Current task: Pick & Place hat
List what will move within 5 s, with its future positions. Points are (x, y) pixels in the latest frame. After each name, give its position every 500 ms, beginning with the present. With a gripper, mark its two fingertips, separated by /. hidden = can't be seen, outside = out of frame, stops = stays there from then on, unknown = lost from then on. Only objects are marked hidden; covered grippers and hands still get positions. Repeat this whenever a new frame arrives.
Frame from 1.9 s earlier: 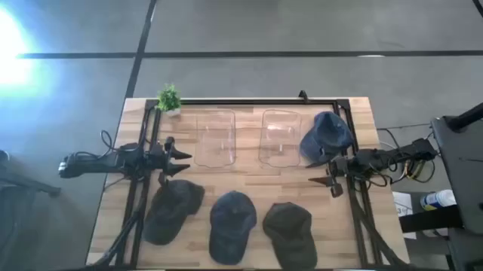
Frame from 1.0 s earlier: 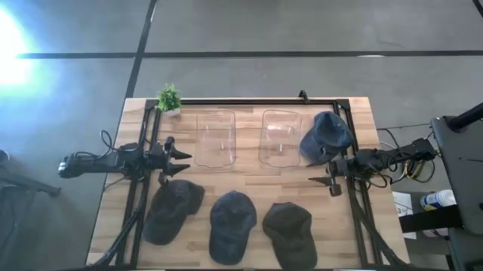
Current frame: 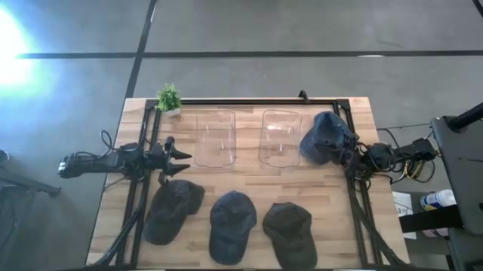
black baseball cap: (290, 234) (290, 234) (290, 234) (290, 234) (290, 234) (284, 220) (278, 207) (276, 203) (275, 202) (274, 201) (271, 196)
robot's right gripper: (318, 148)/(313, 145) (305, 165)/(303, 163) (306, 227)/(313, 223) outside outside outside/(311, 269) (286, 246)/(294, 243) (288, 230)/(296, 225) (295, 244)/(296, 234) (293, 235)/(294, 226) (280, 229)/(281, 221)

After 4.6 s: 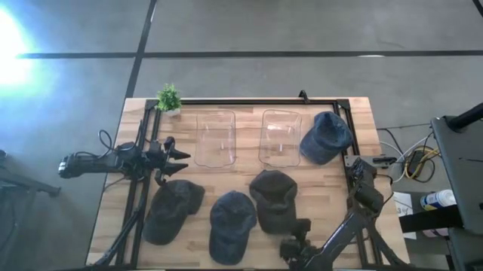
black baseball cap: (274, 201) (270, 195) (267, 188) (268, 183) (287, 187) (292, 196) (294, 196) (294, 196) (296, 199) (298, 199) (300, 200)
robot's left gripper: (191, 158)/(189, 166) (191, 158)/(189, 166) (192, 158)/(190, 166) (192, 159)/(190, 166) (174, 145)/(167, 150) (200, 169)/(198, 171) (229, 177)/(227, 181) (264, 203)/(265, 209) (271, 201)/(273, 209) (288, 199)/(290, 208) (303, 192)/(304, 201)
robot's right gripper: (290, 238)/(291, 229) (279, 225)/(281, 217) (275, 206)/(278, 199) (282, 193)/(282, 193) (319, 184)/(320, 184) (312, 195)/(312, 195) (315, 193)/(316, 193) (316, 193)/(316, 193) (317, 196)/(317, 196) (316, 199)/(316, 199) (313, 200)/(314, 200)

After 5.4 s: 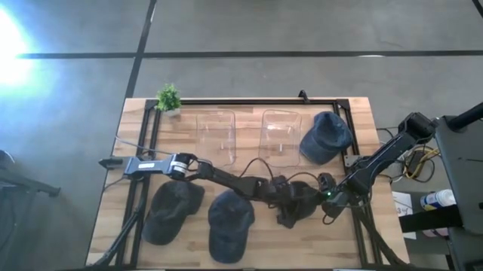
black baseball cap: (300, 201) (300, 199) (287, 197) (284, 197) (286, 164) (286, 123) (274, 126) (274, 130) (274, 134) stops
robot's left gripper: (289, 199)/(291, 207) (292, 190)/(293, 198) (287, 188)/(289, 197) (289, 184)/(291, 193) (268, 154)/(272, 165) (240, 150)/(245, 160) (229, 155)/(234, 164) (223, 152)/(230, 160) (212, 148)/(219, 157) (179, 178)/(184, 186) (171, 205)/(175, 213)
robot's right gripper: (310, 200)/(311, 200) (314, 196)/(317, 195) (304, 195)/(308, 194) (303, 192)/(304, 192) (302, 167)/(302, 167) (304, 127)/(304, 127) (286, 141)/(287, 141) (283, 152)/(286, 149) (285, 158)/(290, 150) (277, 183)/(281, 175) (273, 197)/(277, 189)

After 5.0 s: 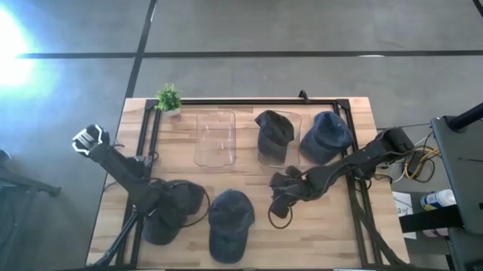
charcoal baseball cap: (172, 211) (172, 210) (173, 209) (173, 209) (173, 209) (174, 208) (197, 195) (229, 187) (245, 197) (261, 207) (263, 208)
navy blue baseball cap: (230, 226) (230, 226) (230, 226) (230, 226) (230, 226) (230, 226) (230, 226) (227, 226) (220, 225) (214, 225) (211, 225)
robot's left gripper: (172, 204)/(177, 212) (181, 203)/(186, 209) (189, 207)/(189, 207) (183, 214)/(184, 216) (176, 213)/(178, 223) (179, 215)/(180, 218) (192, 201)/(192, 201) (249, 193)/(249, 193) (278, 209)/(278, 209) (273, 207)/(276, 212) (248, 204)/(248, 204)
robot's right gripper: (272, 197)/(276, 189) (270, 202)/(274, 194) (271, 202)/(275, 194) (275, 199)/(279, 191) (279, 198)/(283, 190) (280, 198)/(285, 190) (279, 196)/(283, 188) (305, 195)/(309, 190) (323, 203)/(327, 198) (319, 206)/(324, 201) (300, 222)/(304, 218)

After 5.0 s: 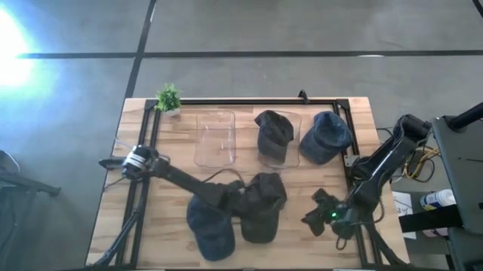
charcoal baseball cap: (263, 208) (263, 208) (266, 210) (271, 211) (275, 212) (276, 213) (270, 213) (284, 212) (288, 218) (285, 218) (276, 209)
navy blue baseball cap: (211, 225) (208, 224) (214, 220) (217, 220) stops
robot's left gripper: (251, 205)/(251, 206) (235, 200)/(236, 202) (251, 203)/(253, 205) (266, 204)/(267, 207) (257, 212)/(257, 215) (256, 224)/(256, 227) (260, 227)/(260, 230) (263, 218)/(263, 221) (274, 221)/(274, 225) (278, 230)/(278, 234) (265, 211)/(265, 214)
robot's right gripper: (301, 221)/(305, 217) (273, 216)/(277, 212) (275, 224)/(281, 221) (276, 222)/(282, 219) (287, 245)/(293, 242) (288, 223)/(297, 220) (277, 220)/(284, 213) (285, 235)/(290, 228) (309, 221)/(318, 217) (304, 213)/(312, 210) (292, 230)/(297, 224)

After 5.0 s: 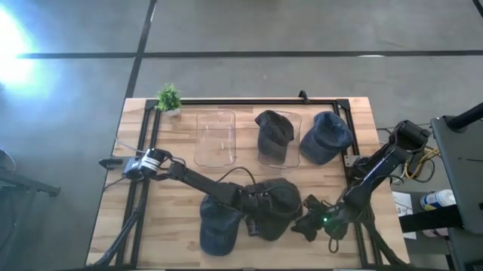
charcoal baseball cap: (276, 209) (268, 205) (266, 205) (262, 204) (262, 203) (267, 202) (269, 202) (266, 205) (270, 208) stops
navy blue baseball cap: (220, 220) (215, 220) (214, 219) (213, 218) stops
robot's left gripper: (265, 211)/(265, 214) (257, 213)/(257, 217) (245, 223)/(245, 227) (265, 220)/(265, 223) (241, 232)/(240, 235) (274, 232)/(273, 236) (264, 207)/(263, 211) (256, 215)/(255, 218) (261, 216)/(260, 220) (262, 213)/(261, 217) (265, 214)/(265, 217)
robot's right gripper: (292, 230)/(297, 224) (303, 211)/(311, 208) (283, 238)/(289, 236) (285, 254)/(291, 253) (271, 255)/(278, 254) (276, 243)/(284, 241) (272, 243)/(280, 242) (266, 234)/(274, 234) (270, 236)/(277, 235) (273, 241)/(281, 241) (275, 243)/(282, 242)

